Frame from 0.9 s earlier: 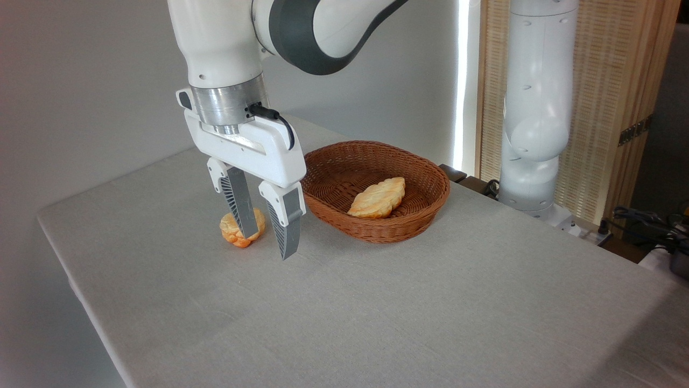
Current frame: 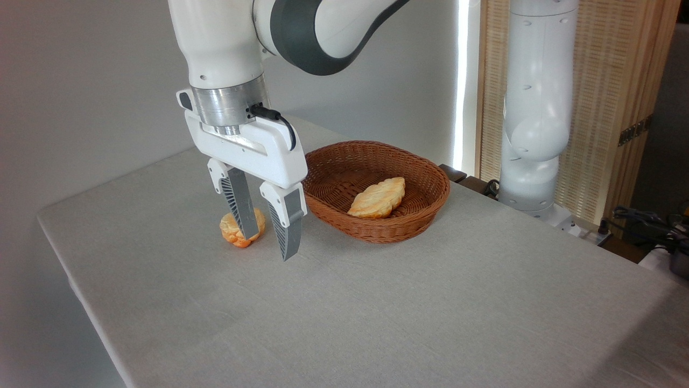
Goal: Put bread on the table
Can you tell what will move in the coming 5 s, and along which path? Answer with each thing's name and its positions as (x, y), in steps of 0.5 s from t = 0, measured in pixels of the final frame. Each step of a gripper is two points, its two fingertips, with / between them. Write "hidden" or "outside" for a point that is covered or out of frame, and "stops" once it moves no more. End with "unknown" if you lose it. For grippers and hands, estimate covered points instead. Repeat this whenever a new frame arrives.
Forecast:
robot gripper: (250, 237)/(286, 261) (260, 231)/(297, 256) (270, 225)/(308, 251) (277, 218)/(314, 244) (282, 209)/(316, 235) (287, 200)/(319, 226) (286, 197)/(316, 222) (284, 193)/(313, 219) (291, 186)/(319, 211) (343, 180)/(371, 202) (372, 184)/(397, 205)

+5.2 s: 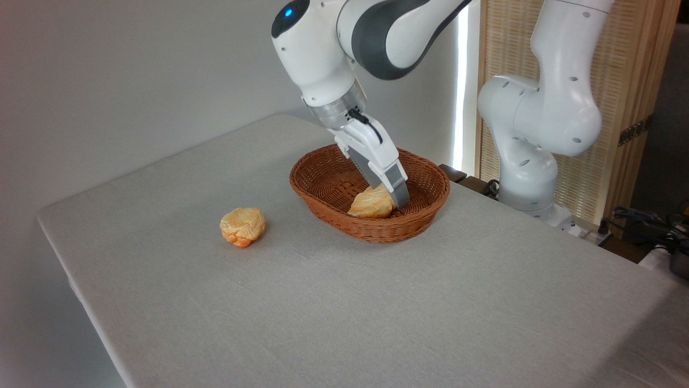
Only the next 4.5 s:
long braided bread: (377, 199) (369, 196) (369, 194) (366, 195) (363, 193) (342, 165) (291, 190) (285, 212) (279, 234) (274, 251)
robot gripper: (377, 188)/(401, 208) (365, 197)/(387, 217) (350, 196)/(372, 217) (351, 197)/(367, 214) (347, 192)/(361, 206) (328, 162)/(340, 175) (276, 181)/(291, 196) (262, 194)/(283, 214) (249, 207)/(275, 232) (238, 218)/(268, 246)

